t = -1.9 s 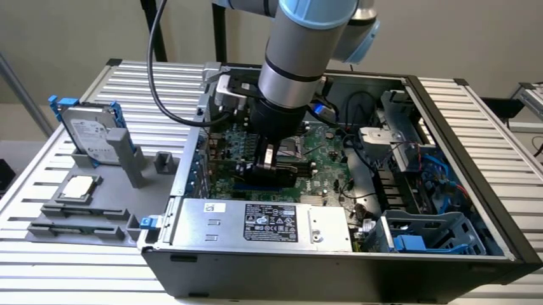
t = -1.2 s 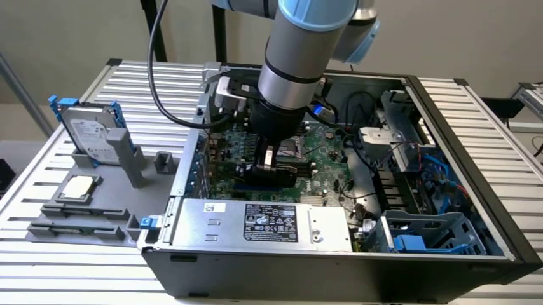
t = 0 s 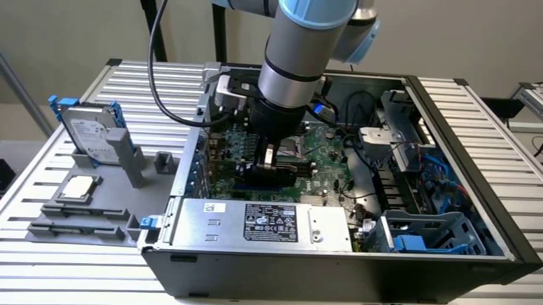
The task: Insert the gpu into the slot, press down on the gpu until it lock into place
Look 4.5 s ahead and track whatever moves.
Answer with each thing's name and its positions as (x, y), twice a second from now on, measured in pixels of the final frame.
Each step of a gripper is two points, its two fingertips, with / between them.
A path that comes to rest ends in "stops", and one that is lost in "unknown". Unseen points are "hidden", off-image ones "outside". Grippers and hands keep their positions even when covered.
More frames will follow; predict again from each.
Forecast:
gripper: (256, 167)/(255, 174) (256, 167)/(255, 175) (256, 168)/(255, 175) (255, 168)/(255, 175) (255, 169)/(255, 176) (255, 170)/(255, 177) (255, 171)/(254, 178) (255, 167)/(254, 177) (255, 159)/(254, 169) (254, 152)/(253, 162)

